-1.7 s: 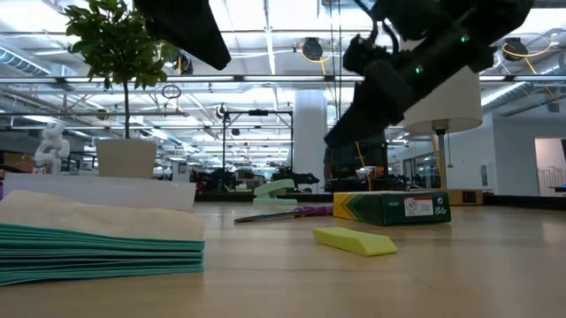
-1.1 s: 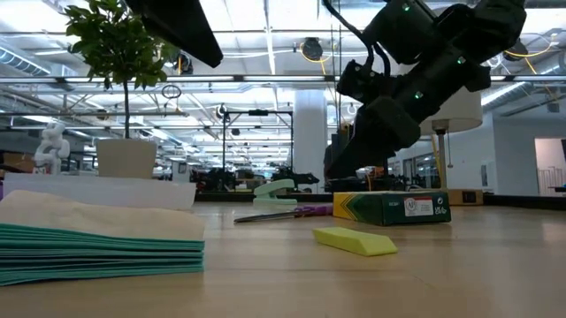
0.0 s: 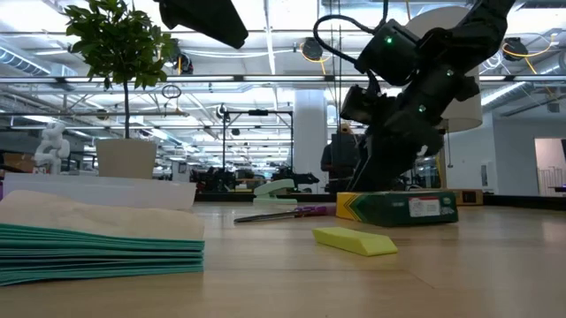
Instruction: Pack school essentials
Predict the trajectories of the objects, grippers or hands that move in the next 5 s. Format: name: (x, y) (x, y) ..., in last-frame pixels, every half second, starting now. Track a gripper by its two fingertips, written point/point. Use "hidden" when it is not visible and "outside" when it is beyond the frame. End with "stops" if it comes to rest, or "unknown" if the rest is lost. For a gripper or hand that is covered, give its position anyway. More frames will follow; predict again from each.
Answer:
purple-handled scissors: (299, 213) (299, 213) (299, 213) (302, 211) (331, 148) (325, 83) (329, 62) (329, 55) (329, 47) (329, 39) (329, 37)
green and yellow crayon box: (397, 208) (404, 209) (410, 210) stops
robot's left gripper: (245, 45)/(248, 39) (245, 45)/(249, 39) (252, 39)/(255, 32) (251, 39)/(255, 32) (252, 42)/(257, 33) (261, 52)/(275, 40) (275, 67)/(284, 63) (284, 49)/(291, 42) (277, 49)/(294, 31) (285, 49)/(293, 37) (286, 48)/(287, 47)
robot's right gripper: (354, 195)/(350, 196) (354, 196)/(349, 194) (353, 222)/(347, 217) (353, 222)/(352, 222) (351, 151)/(350, 150) (367, 95)/(366, 94) (369, 74)/(369, 73) (369, 70)/(368, 69) (370, 58)/(370, 57) stops

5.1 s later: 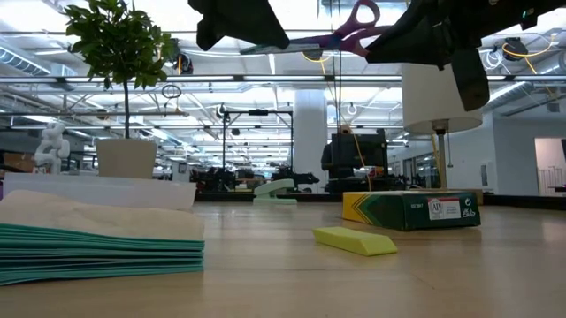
purple-handled scissors: (329, 37) (329, 37) (329, 35) (302, 43) (210, 66) (134, 119) (141, 139) (149, 156) hidden hidden hidden
robot's left gripper: (286, 49)/(287, 47) (284, 64)/(292, 55) (289, 58)/(291, 56) (256, 58)/(256, 57) (165, 66)/(165, 66) (81, 116)/(82, 116) (97, 131)/(99, 131) (104, 152)/(105, 152) (104, 163)/(105, 163) (104, 164)/(111, 163) (113, 168)/(122, 167)
robot's right gripper: (369, 55)/(369, 54) (369, 54)/(369, 53) (368, 54)/(368, 52) (360, 45)/(358, 19) (369, 27)/(367, 2) (371, 16)/(371, 3) outside outside stops

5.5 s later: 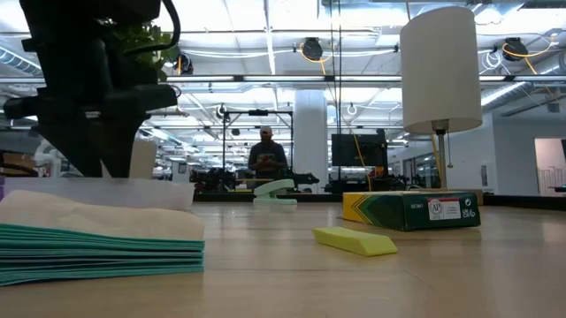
robot's left gripper: (99, 185)/(122, 187) (96, 185)/(107, 187) (87, 182)/(93, 184) (83, 178)/(96, 184) (129, 140)/(139, 142) (177, 74)/(183, 69) (159, 41)/(158, 20) outside/(7, 41) outside outside outside

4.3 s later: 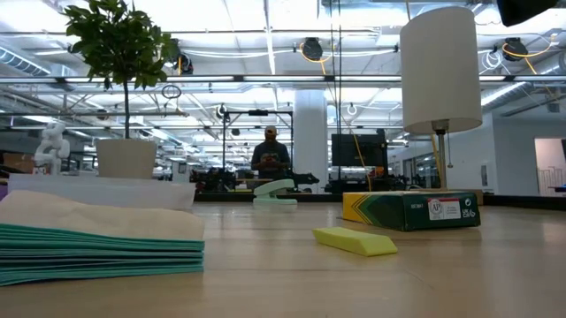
black pen: hidden hidden hidden hidden hidden hidden hidden (20, 150) (74, 92) (120, 81) (131, 107)
robot's left gripper: outside outside outside outside outside outside outside outside (62, 84)/(66, 81) (132, 90)/(136, 88) (131, 104)/(135, 105)

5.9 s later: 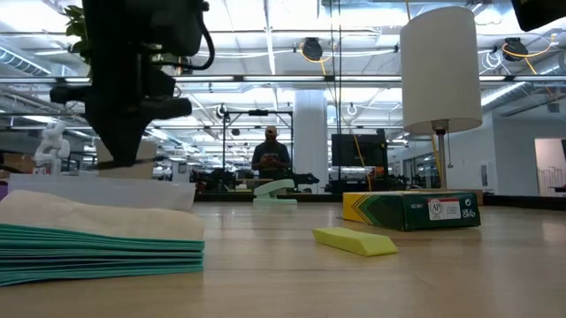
black pen: (129, 163) (119, 178) (119, 185) hidden hidden hidden hidden hidden hidden hidden hidden
robot's left gripper: (124, 166)/(129, 167) (108, 184)/(113, 185) (105, 184)/(115, 187) (131, 165)/(145, 167) (190, 91)/(202, 79) (219, 50)/(225, 29) (272, 68)/(283, 46) (281, 55)/(294, 30) (338, 85)/(357, 77) (354, 139)/(368, 138) (319, 161)/(330, 164)
robot's right gripper: outside outside outside outside outside outside/(438, 10) (431, 102)/(417, 107) (451, 169)/(447, 162) (464, 179)/(452, 168) (511, 206)/(482, 194) (522, 205)/(489, 197)

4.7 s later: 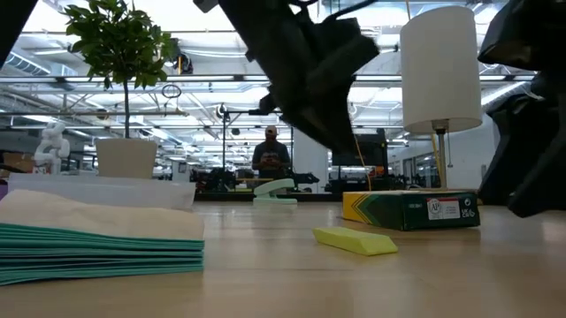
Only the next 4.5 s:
robot's left gripper: (341, 150)/(353, 150) (332, 168)/(344, 169) (337, 185)/(350, 186) (353, 197)/(366, 196) (345, 186)/(357, 185) (346, 196)/(357, 189) (341, 124)/(349, 109) (294, 174)/(302, 170) (296, 184)/(303, 178) (294, 185)/(300, 178)
robot's right gripper: (510, 204)/(483, 194) (517, 200)/(485, 194) (505, 218)/(477, 214) (499, 221)/(472, 221) (512, 230)/(477, 225) (514, 234)/(482, 228) (548, 242)/(493, 233) (553, 221)/(488, 215) outside/(494, 238) outside/(501, 238)

